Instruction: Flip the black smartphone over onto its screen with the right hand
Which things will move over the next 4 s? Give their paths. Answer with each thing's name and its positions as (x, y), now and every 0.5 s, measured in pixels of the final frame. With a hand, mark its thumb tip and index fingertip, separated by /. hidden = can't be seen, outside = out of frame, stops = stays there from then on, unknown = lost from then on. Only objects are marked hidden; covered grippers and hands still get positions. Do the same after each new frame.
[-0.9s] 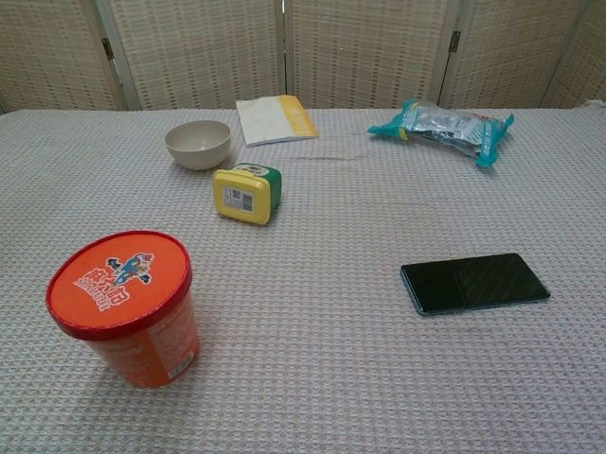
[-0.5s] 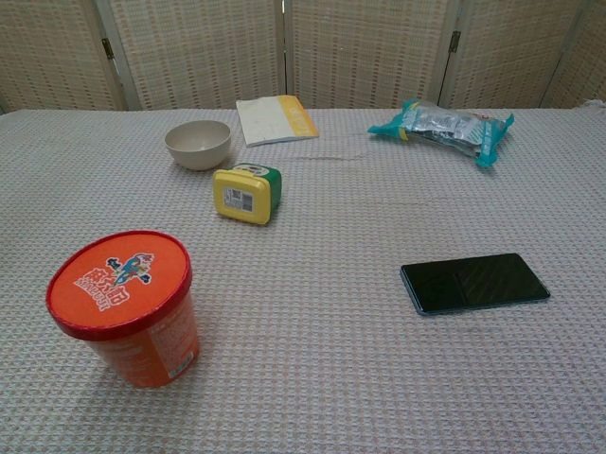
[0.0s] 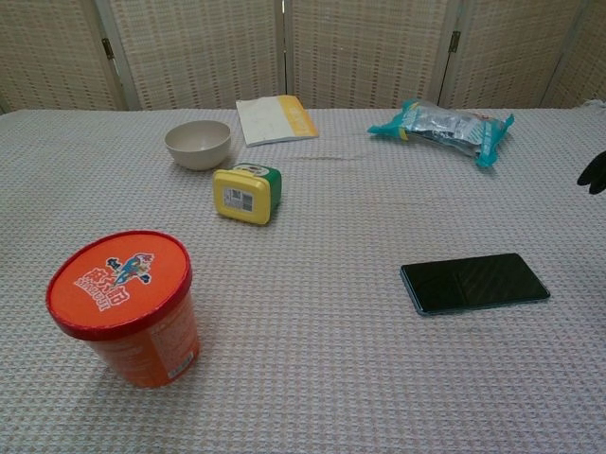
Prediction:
black smartphone with blue back: (472, 283) (472, 283) (472, 283) (470, 279) (464, 271) (457, 265) (450, 243) (444, 226) (438, 230)
right robot hand: (604, 238)/(580, 184) (535, 285)/(499, 227) (494, 309)/(455, 252) (486, 304)/(451, 254) (478, 295)/(446, 249) (471, 287)/(439, 243) (464, 241)/(435, 232) (455, 206)/(431, 205) (513, 163)/(485, 147)

